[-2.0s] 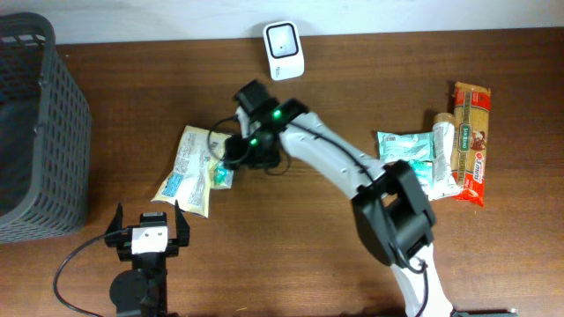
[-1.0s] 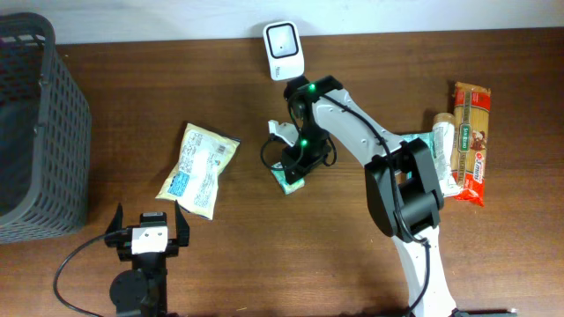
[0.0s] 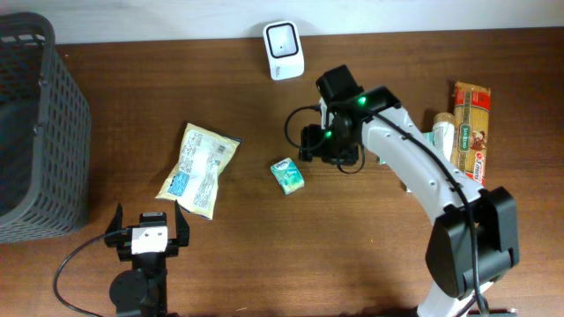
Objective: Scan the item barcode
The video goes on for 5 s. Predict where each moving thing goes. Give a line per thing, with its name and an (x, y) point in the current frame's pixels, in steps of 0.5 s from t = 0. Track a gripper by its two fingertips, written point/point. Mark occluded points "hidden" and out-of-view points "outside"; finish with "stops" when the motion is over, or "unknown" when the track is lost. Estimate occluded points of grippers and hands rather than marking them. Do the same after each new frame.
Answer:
small teal tissue pack: (287, 176) (287, 176) (287, 176) (299, 124) (289, 83) (279, 41) (282, 28) hidden (365, 154) (421, 166) (421, 166)
robot's right gripper: (300, 158)/(326, 160) (293, 174)/(312, 178) (295, 184)/(296, 184) (308, 138)/(308, 138) (310, 109)/(310, 109) (289, 51)/(289, 51) (295, 33)/(295, 33) (298, 29)/(298, 29) (374, 155)/(374, 155) (412, 161)/(445, 171) (254, 141)/(281, 145)

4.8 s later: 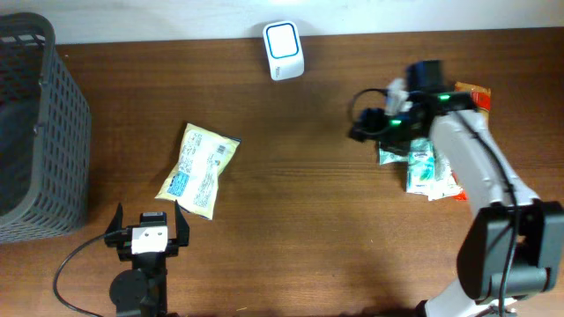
pale yellow snack bag: (198, 170) (198, 170) (237, 176) (246, 179) (243, 182) (240, 187) (236, 189) (247, 173) (251, 169) (244, 175) (259, 165)
robot's right gripper: (346, 134)/(373, 143) (210, 175)/(230, 178) (260, 194)/(260, 194) (249, 188)/(249, 188) (242, 171)/(260, 167) (228, 186)/(238, 184) (209, 198)/(224, 193) (261, 196)/(272, 194) (284, 137)/(317, 136) (249, 175)/(252, 175) (289, 139)/(289, 139)

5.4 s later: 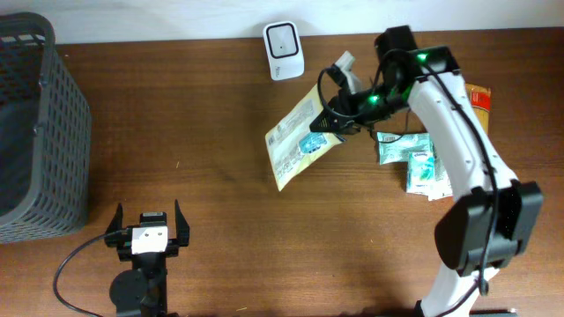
pale yellow snack bag: (301, 138) (299, 157) (298, 176) (297, 180) (299, 173) (298, 159) (290, 155) (280, 154) (285, 216) (284, 212) (266, 196)
robot's right gripper: (313, 129)/(313, 129) (359, 152)/(359, 152) (323, 174)/(340, 168) (297, 161)/(312, 152) (229, 218)/(248, 214) (274, 202)/(295, 196) (294, 166)/(318, 171) (290, 173)/(290, 173) (297, 170)/(317, 164) (253, 236)/(261, 204) (275, 210)/(275, 210)

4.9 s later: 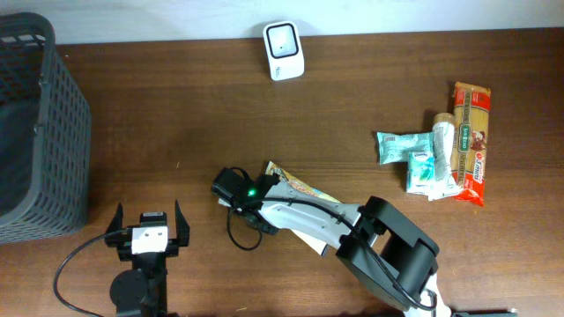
pale yellow snack bag: (284, 210) (248, 186) (265, 206) (268, 209) (271, 212) (275, 199) (289, 178) (340, 137) (299, 160) (294, 161) (278, 163)
robot's right gripper: (274, 209)/(274, 208) (243, 139)/(243, 139) (239, 176)/(258, 173) (238, 211)/(267, 208) (263, 169)/(279, 166) (277, 208)/(304, 207) (320, 154)/(321, 154) (314, 143)/(315, 143) (291, 134)/(324, 123) (315, 167)/(333, 160) (303, 176)/(303, 176)

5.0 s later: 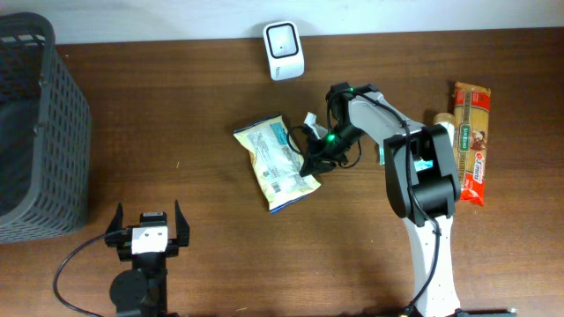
pale yellow snack bag: (277, 163) (277, 161) (277, 158) (274, 159) (263, 166) (281, 129) (309, 46) (293, 5) (264, 12) (269, 7) (404, 90)
robot's right gripper: (303, 176)/(303, 176) (315, 163)/(315, 163) (290, 172)/(290, 172) (258, 183)/(279, 172) (267, 166)/(300, 169) (265, 176)/(266, 176) (317, 73)/(317, 73) (267, 6)/(267, 6) (268, 11)/(268, 11) (271, 7)/(271, 7) (453, 103)/(454, 103)

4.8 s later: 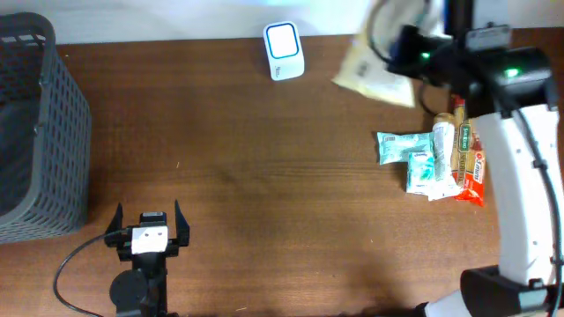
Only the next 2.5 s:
pale yellow snack bag: (381, 57) (438, 138) (446, 137) stops
robot's right gripper: (394, 51)/(394, 52) (437, 131)/(462, 150) (413, 145)/(471, 143) (378, 168)/(425, 153) (362, 207)/(404, 188) (362, 207)/(404, 188)

